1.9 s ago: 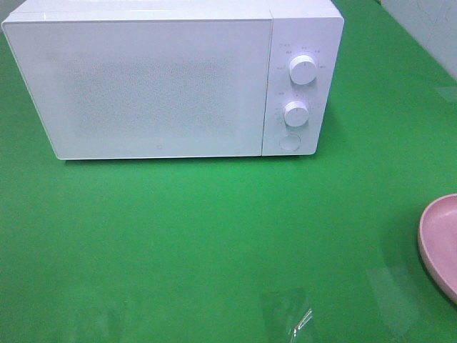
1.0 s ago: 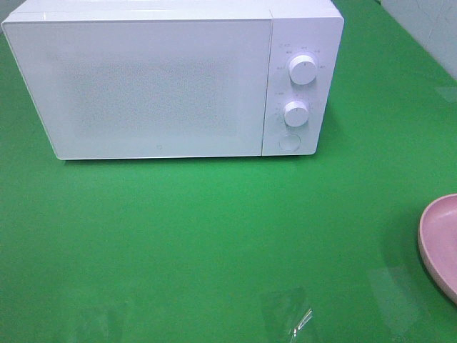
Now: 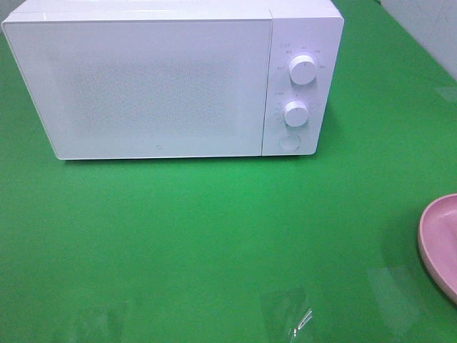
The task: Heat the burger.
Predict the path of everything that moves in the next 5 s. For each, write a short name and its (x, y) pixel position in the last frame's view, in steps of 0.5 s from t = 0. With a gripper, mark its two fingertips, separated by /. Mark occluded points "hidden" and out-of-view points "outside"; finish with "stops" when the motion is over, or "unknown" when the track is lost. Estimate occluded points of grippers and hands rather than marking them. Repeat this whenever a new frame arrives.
black robot gripper: outside outside outside (411, 60)/(415, 57) (367, 82)/(372, 80) (330, 105)/(336, 103) (305, 128)/(311, 128) (297, 137)/(303, 137) (310, 142)/(313, 146) (315, 154)/(316, 159) (309, 170)/(310, 176)

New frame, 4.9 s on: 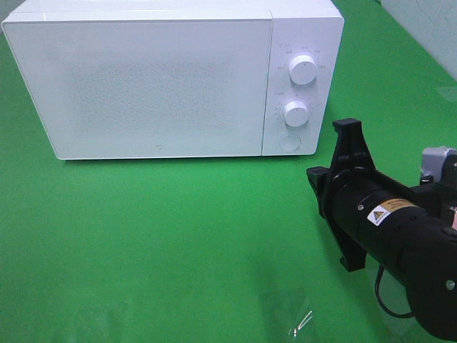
white microwave door: (146, 89) (146, 89) (146, 89) (146, 89) (146, 89) (146, 89) (146, 89) (146, 89) (136, 108) (104, 140) (83, 159)
black robot gripper: (310, 171)/(311, 177) (305, 167)/(306, 173) (301, 164)/(301, 169) (297, 152)/(298, 157) (291, 146)/(291, 151) (291, 141)/(291, 146) (289, 140)/(290, 145) stops

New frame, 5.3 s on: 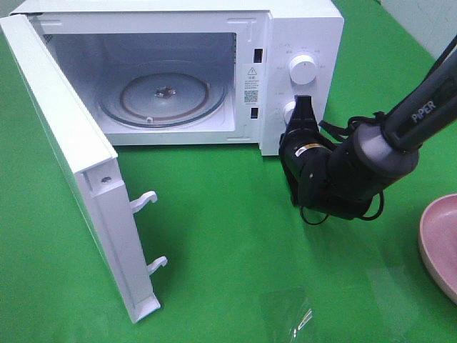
black robot gripper: (287, 139)/(288, 144) (290, 139)/(291, 144) (280, 140)/(282, 144) (269, 140)/(273, 143) (287, 183)/(292, 185) (342, 214)/(352, 214) (392, 232)/(426, 229) (415, 239)/(456, 232) (391, 254)/(448, 246) (396, 261)/(448, 251) (410, 260)/(444, 252)

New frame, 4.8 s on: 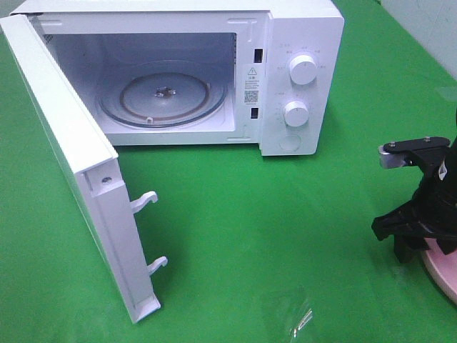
pink plate: (456, 252) (456, 248) (456, 241) (456, 232) (456, 229) (456, 233) (441, 227) (398, 221) (347, 219) (299, 199) (270, 175)
burger with lettuce: hidden hidden hidden hidden hidden hidden (442, 191) (392, 181) (326, 175) (272, 161) (240, 141)
black robot gripper: (404, 260)/(446, 252) (419, 259)/(442, 253) (435, 256)/(443, 251) (442, 249)/(449, 244) (448, 251)/(455, 246) (447, 266)/(451, 260) (441, 272)/(444, 265) (422, 270)/(425, 263) (385, 268)/(388, 261) (350, 247)/(353, 239) (324, 229)/(327, 222)

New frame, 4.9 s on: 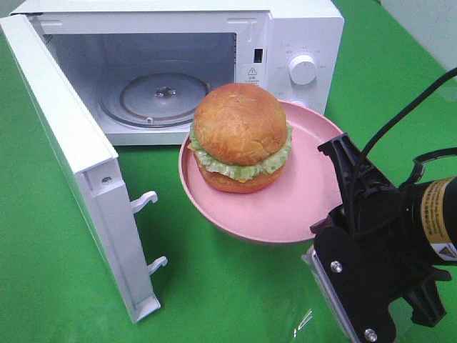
pink plate: (269, 171) (272, 187) (261, 186) (238, 171) (207, 159) (189, 149) (175, 139) (170, 135) (165, 135) (161, 129) (159, 126)
burger with lettuce: (240, 138) (242, 154) (234, 155) (214, 142) (186, 131) (169, 122) (157, 111) (152, 108) (147, 110) (145, 103) (143, 100)
black robot gripper: (323, 227)/(326, 219) (327, 239)/(329, 232) (313, 230)/(316, 223) (286, 207)/(289, 200) (252, 190)/(255, 183) (232, 178)/(234, 171) (216, 165)/(218, 159) (208, 160)/(210, 153) (199, 158)/(202, 151) (195, 152)/(198, 145) (194, 149)/(197, 142)

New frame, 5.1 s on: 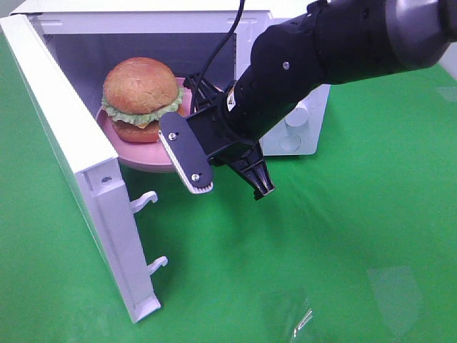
pink plate: (159, 125) (150, 116) (151, 107) (154, 100) (156, 99) (161, 98) (169, 98) stops
burger with lettuce: (142, 100) (135, 89) (140, 83) (143, 74) (145, 75) (150, 74) (158, 73) (156, 75) stops
black robot gripper: (194, 148)/(197, 141) (181, 137)/(184, 131) (176, 130)/(179, 124) (177, 122)/(180, 116) (176, 121)/(179, 116) (179, 120)/(182, 114) (186, 119)/(189, 114) (184, 121)/(187, 111) (180, 124)/(185, 104) (185, 126)/(191, 100) (198, 132)/(204, 102)

